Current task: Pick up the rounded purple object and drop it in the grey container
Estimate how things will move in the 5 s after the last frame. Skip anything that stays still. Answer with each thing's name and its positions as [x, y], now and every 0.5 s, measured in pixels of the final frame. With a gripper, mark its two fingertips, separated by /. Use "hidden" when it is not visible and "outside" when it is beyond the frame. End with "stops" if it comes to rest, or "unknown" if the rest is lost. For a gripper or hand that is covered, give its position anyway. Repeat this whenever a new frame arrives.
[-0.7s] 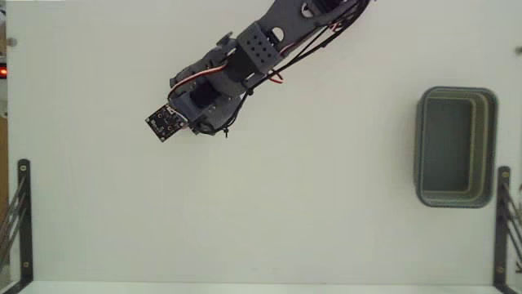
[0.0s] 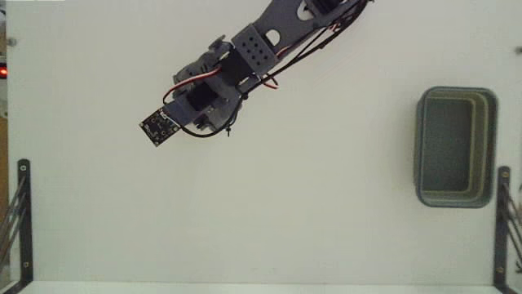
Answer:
purple ball: hidden hidden hidden [191, 109] [188, 110] [199, 125] [236, 161] [309, 187] [382, 189] [413, 181] [434, 171]
gripper: [198, 114]/[217, 101] [197, 114]/[217, 100] [192, 117]/[212, 103] [189, 117]/[210, 103] [187, 118]/[209, 104] [198, 131]/[219, 114] [244, 166]/[258, 145] [317, 193]/[322, 168] [393, 194]/[387, 168] [451, 172]/[438, 149] [479, 160]/[462, 138]

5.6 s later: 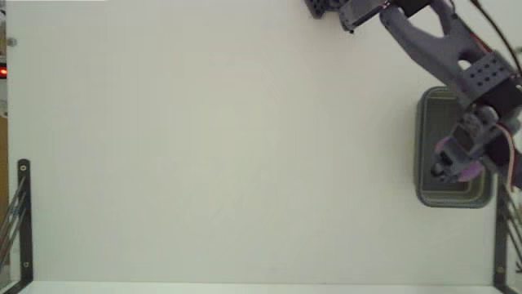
purple ball: [459, 158] [450, 155] [443, 153] stops
gripper: [479, 159]/[461, 136] [484, 157]/[434, 95] [484, 157]/[434, 95] [484, 157]/[434, 95] [473, 157]/[427, 94] [446, 157]/[408, 90] [412, 149]/[386, 79] [380, 137]/[367, 66] [360, 124]/[356, 56] [354, 120]/[353, 52] [353, 120]/[352, 52]

